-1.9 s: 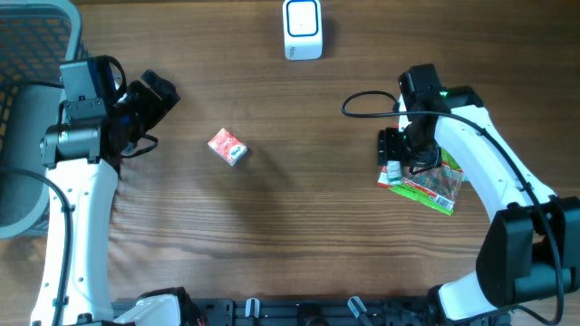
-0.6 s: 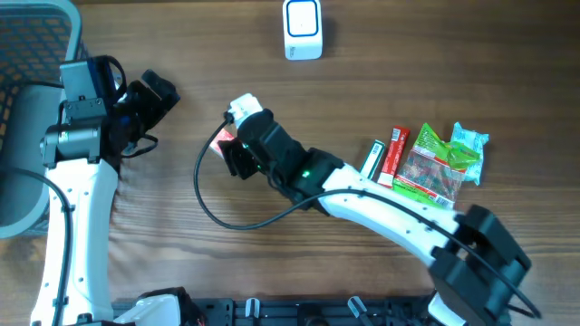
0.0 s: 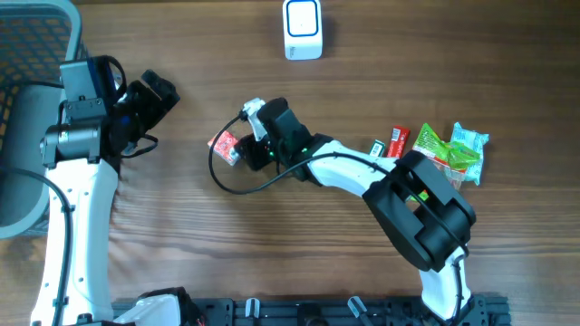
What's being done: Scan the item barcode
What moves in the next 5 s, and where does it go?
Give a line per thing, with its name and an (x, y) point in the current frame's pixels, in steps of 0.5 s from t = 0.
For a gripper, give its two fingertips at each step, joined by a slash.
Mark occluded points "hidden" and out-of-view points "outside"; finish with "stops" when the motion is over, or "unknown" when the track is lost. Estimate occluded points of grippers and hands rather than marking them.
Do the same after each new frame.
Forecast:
small red tissue pack: (227, 148) (228, 148) (232, 148) (238, 148) (245, 148) (253, 149) (252, 151) (274, 158) hidden (305, 168) (305, 168)
robot's right gripper: (236, 148)/(247, 142) (239, 148)/(248, 143) (246, 147)/(248, 146) (259, 130)/(277, 124) (249, 148)/(259, 144) (286, 136)/(304, 131) (239, 162)/(262, 141) (285, 162)/(298, 152) (291, 176)/(326, 153) (321, 160)/(322, 160) (304, 160)/(304, 160)

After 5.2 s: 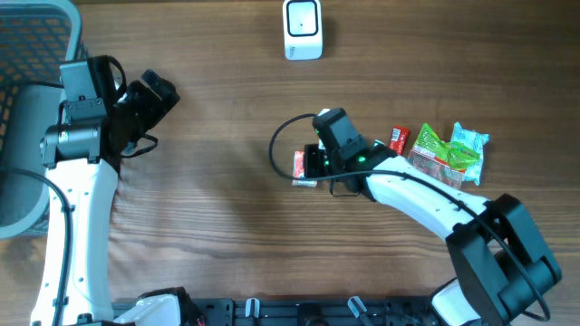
small red tissue pack: (305, 168) (296, 168) (294, 168) (296, 160) (299, 152) (312, 139) (319, 138) (321, 146) (322, 149) stops
robot's right gripper: (310, 159)/(311, 159) (306, 161)/(309, 161) (295, 165)/(304, 163) (300, 171)/(309, 170) (305, 170)/(306, 170) (319, 144)/(319, 144) (324, 141)/(324, 141) (324, 146)/(324, 146) (321, 154)/(328, 144) (311, 148)/(334, 126) (321, 167)/(349, 144)

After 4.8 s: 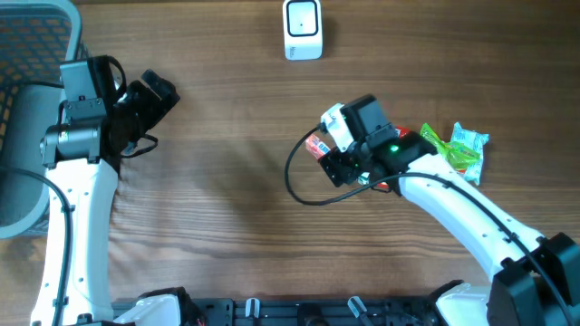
small red tissue pack: (323, 151) (323, 151) (323, 151) (323, 151) (323, 151) (323, 151) (301, 158) (293, 160) stops
robot's right gripper: (325, 165)/(354, 142) (317, 169)/(342, 149) (315, 167)/(333, 153) (307, 163)/(335, 146) (313, 159)/(329, 150) (311, 162)/(330, 150) (295, 175)/(310, 162) (297, 152)/(314, 149) (294, 162)/(305, 162) (294, 155)/(303, 156) (294, 155)/(301, 155)

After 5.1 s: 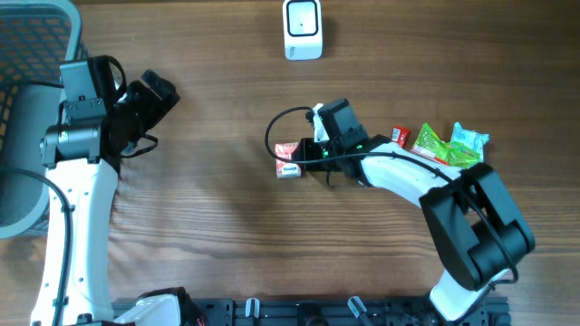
small red tissue pack: (288, 160) (287, 161) (294, 160) hidden hidden hidden hidden (401, 81) (396, 120) (394, 149) (396, 149)
robot's right gripper: (294, 157)/(299, 157) (293, 159)/(301, 159) (302, 157)/(303, 157) (344, 111)/(345, 111) (346, 3)/(347, 3) (309, 4)/(309, 4) (307, 7)/(308, 6) (362, 22)/(363, 21) (404, 114)/(405, 114) (375, 140)/(419, 134) (358, 71)/(401, 67)

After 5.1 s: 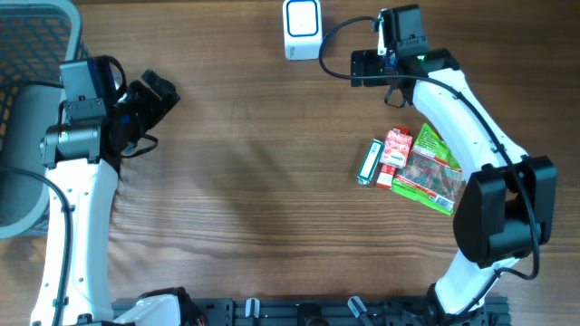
robot's left gripper: (140, 121)/(171, 87) (140, 121)/(171, 87) (140, 121)/(171, 87) (139, 121)/(171, 87) (139, 121)/(171, 87) (139, 121)/(171, 87) (139, 121)/(171, 87) (139, 121)/(171, 87) (127, 116)/(161, 81) (102, 202)/(143, 178) (105, 198)/(145, 187)
robot's right gripper: (357, 66)/(400, 62) (368, 37)/(418, 34) (429, 29)/(500, 24) (492, 193)/(570, 187) (458, 168)/(532, 156) (411, 164)/(459, 157) (404, 170)/(452, 163) stops

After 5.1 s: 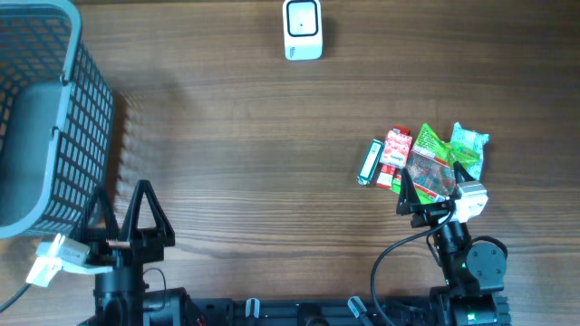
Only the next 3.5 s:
robot's left gripper: (100, 183)/(141, 177) (122, 158)/(162, 160) (150, 176)/(188, 167) (145, 172)/(194, 171) stops

